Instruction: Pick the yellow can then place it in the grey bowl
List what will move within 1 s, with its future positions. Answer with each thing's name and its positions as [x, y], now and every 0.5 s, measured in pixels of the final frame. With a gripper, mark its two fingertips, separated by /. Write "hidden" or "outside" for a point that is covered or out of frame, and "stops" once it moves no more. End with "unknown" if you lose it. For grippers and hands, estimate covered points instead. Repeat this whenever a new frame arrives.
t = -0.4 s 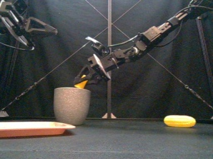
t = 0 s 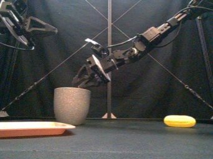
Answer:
left gripper: [57, 30]/[56, 32] [56, 33]/[55, 35] [55, 35]/[54, 38]
right gripper: [72, 84]/[79, 87] [81, 76]/[86, 80] [110, 55]/[112, 62]

